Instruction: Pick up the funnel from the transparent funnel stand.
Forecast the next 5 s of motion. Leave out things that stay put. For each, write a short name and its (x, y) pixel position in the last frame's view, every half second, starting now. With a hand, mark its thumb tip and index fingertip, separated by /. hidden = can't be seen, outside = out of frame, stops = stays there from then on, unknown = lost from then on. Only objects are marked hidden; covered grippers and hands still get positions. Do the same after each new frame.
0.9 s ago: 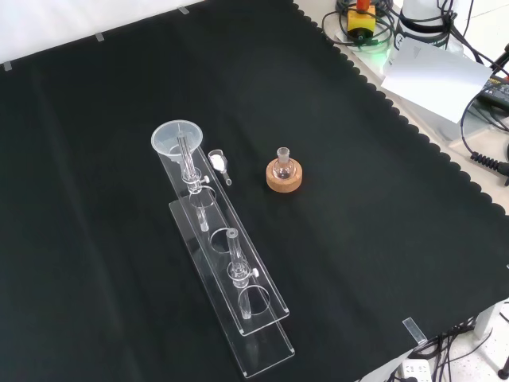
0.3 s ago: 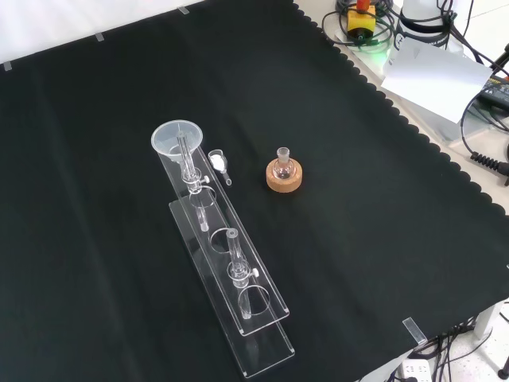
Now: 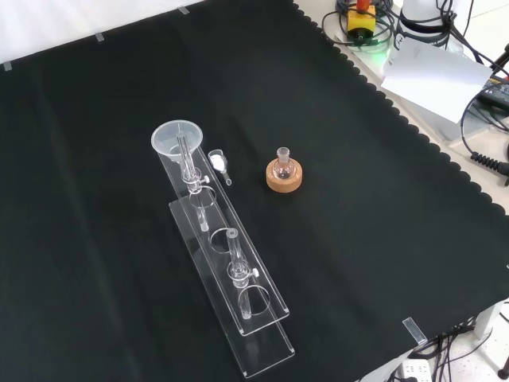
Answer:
white five-fingered robot hand: outside outside outside outside (201, 87)/(138, 83) (206, 108)/(134, 105) (210, 129)/(130, 127) (214, 139)/(130, 139) (217, 142)/(134, 145) (216, 144)/(134, 149) (215, 146)/(134, 152)

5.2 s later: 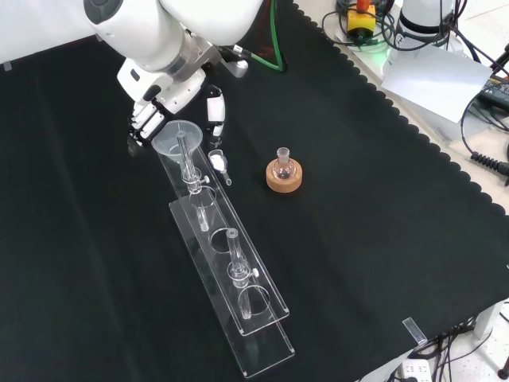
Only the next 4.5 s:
translucent plastic funnel: (178, 142) (178, 142) (176, 142) (175, 142) (176, 142) (176, 142) (177, 142) (181, 140) (185, 138) (188, 136)
white five-fingered robot hand: (214, 147)/(134, 154) (210, 149)/(133, 156) (208, 145)/(134, 155) (209, 143)/(131, 150) (217, 140)/(135, 144) (217, 140)/(133, 146) (216, 140)/(133, 147) (217, 141)/(140, 148) (217, 142)/(147, 148) (217, 142)/(153, 149)

